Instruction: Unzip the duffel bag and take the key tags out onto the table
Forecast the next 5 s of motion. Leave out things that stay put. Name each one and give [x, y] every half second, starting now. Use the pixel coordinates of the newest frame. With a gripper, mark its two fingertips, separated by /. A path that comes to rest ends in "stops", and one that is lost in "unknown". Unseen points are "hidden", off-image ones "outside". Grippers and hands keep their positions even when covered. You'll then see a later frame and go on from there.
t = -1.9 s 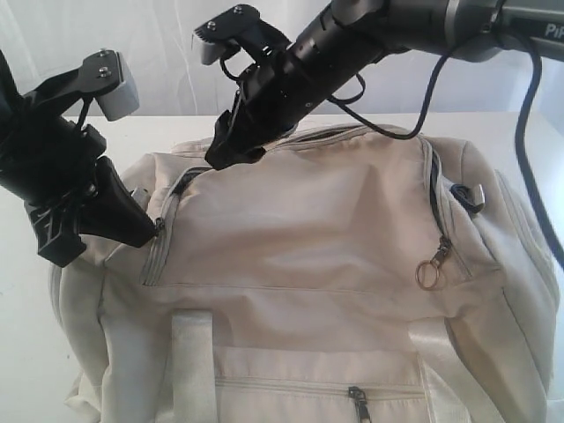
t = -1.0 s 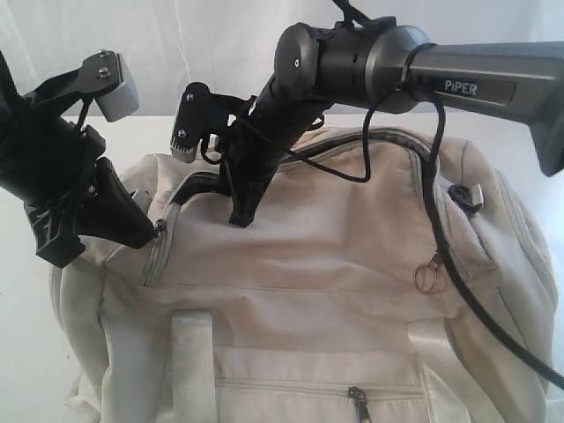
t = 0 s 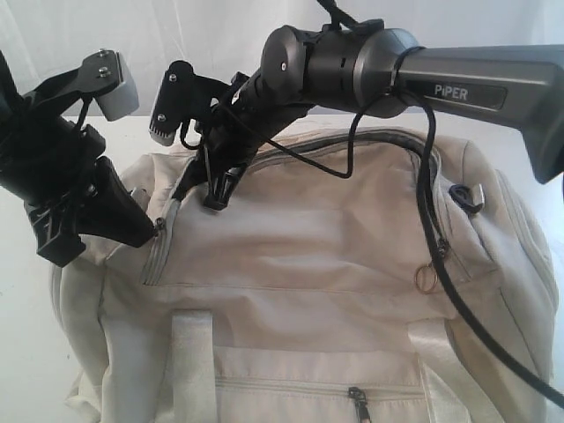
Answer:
robot's left gripper: [150, 235]/[152, 239] [140, 265]/[141, 268] [129, 278]/[132, 296] [132, 235]/[146, 262] [71, 262]/[73, 264] [56, 267]/[58, 270] [58, 262]/[60, 265] [100, 243]/[103, 245] [135, 266]/[137, 268] [148, 290]/[151, 292] [163, 311]/[164, 313]
robot's right gripper: [199, 171]/[201, 163] [196, 152]/[197, 150] [195, 146]/[196, 145] [200, 145]/[214, 120] [235, 176]/[272, 136] [206, 260]/[236, 223] [230, 214]/[231, 213] [200, 276]/[201, 275] [189, 338]/[190, 337] [203, 303]/[207, 297] [299, 209]/[335, 164]

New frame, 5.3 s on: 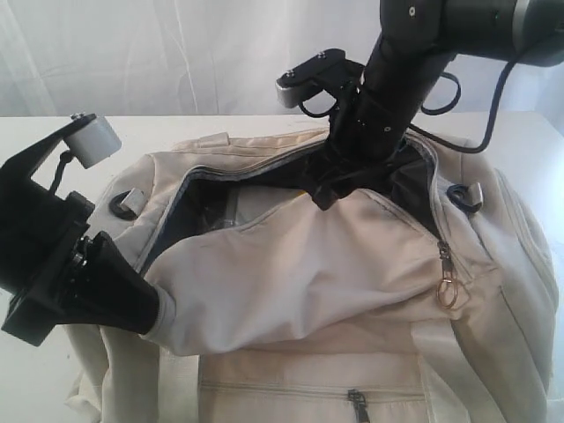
robot's left gripper: [167, 322]/[168, 324] [168, 322]/[169, 325] [167, 324]/[168, 327] [157, 355]/[157, 358] [155, 358]/[156, 361] [182, 263]/[184, 264] [192, 328]/[193, 330] [185, 356]/[186, 358] [179, 378]/[180, 380] [195, 243]/[197, 244] [281, 201]/[284, 202]
robot's right gripper: [314, 206]/[349, 178] [326, 228]/[353, 210] [322, 182]/[324, 181] [375, 204]/[378, 201] [447, 381]/[449, 377] outside outside [447, 421]/[479, 358] [429, 321]/[463, 264] [493, 236]/[493, 235] [502, 250]/[502, 249]

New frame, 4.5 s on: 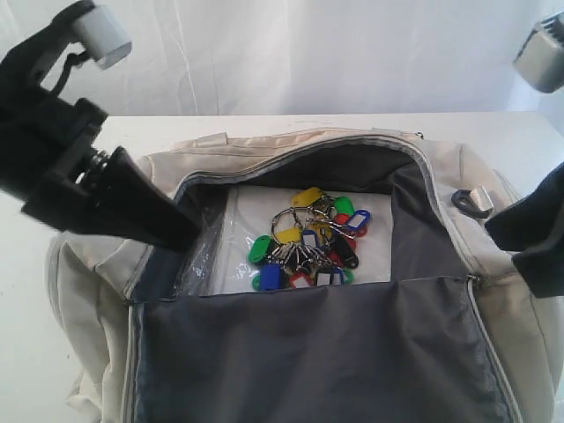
bunch of colourful key tags: [308, 242] [311, 244] [313, 245] [316, 247] [315, 248] [313, 249] [304, 246] [288, 214] [292, 186] [201, 154] [85, 122]
robot's left gripper: [195, 243]/[197, 244] [281, 201]/[284, 202] [276, 208]/[314, 216] [291, 239]/[319, 240] [300, 220]/[329, 237] [322, 245]/[338, 293] [296, 231]/[303, 253] [299, 181]/[304, 193] [293, 126]/[299, 138] [217, 54]/[226, 66] [43, 11]/[55, 21]
robot's right gripper: [493, 236]/[493, 235] [502, 250]/[502, 249] [485, 242]/[485, 242] [484, 240]/[485, 240] [484, 240]/[485, 240] [484, 238]/[484, 238] [484, 238]/[484, 238] [483, 235]/[483, 235] [484, 235]/[484, 235] [482, 222]/[482, 222] [478, 229]/[478, 229]

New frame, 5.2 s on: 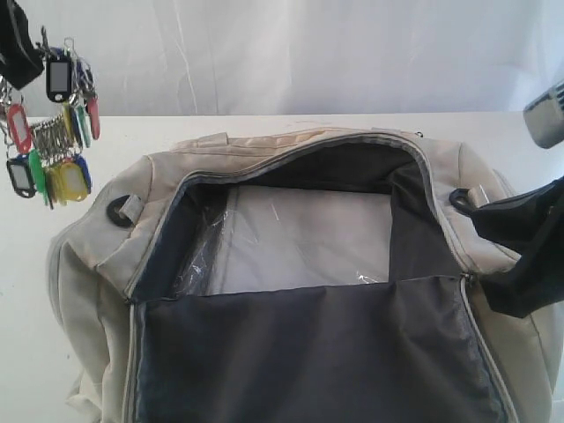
bunch of colourful key tags: [48, 123] [63, 191] [78, 260] [80, 273] stops
robot's left gripper: [22, 62]/[34, 72] [58, 188]/[69, 195] [92, 208]/[102, 213] [125, 204]/[158, 213] [164, 221]/[195, 224] [142, 188]/[174, 200] [28, 6]/[67, 18] outside stops

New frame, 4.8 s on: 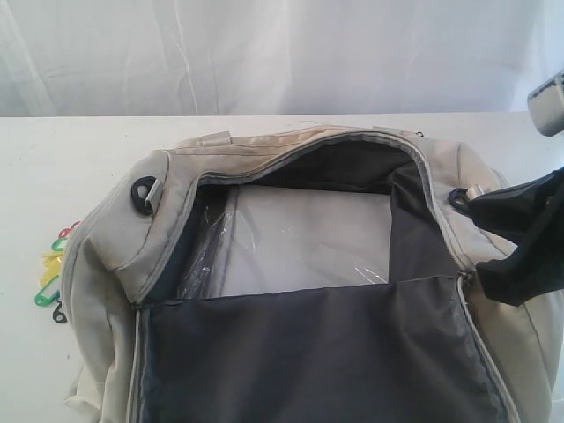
robot's right gripper: [473, 213]/[473, 212] [473, 213]/[473, 212] [473, 214]/[473, 214] [473, 214]/[473, 214] [473, 214]/[473, 214] [473, 214]/[473, 214] [473, 214]/[473, 214] [473, 214]/[473, 214] [487, 204]/[487, 204] outside outside

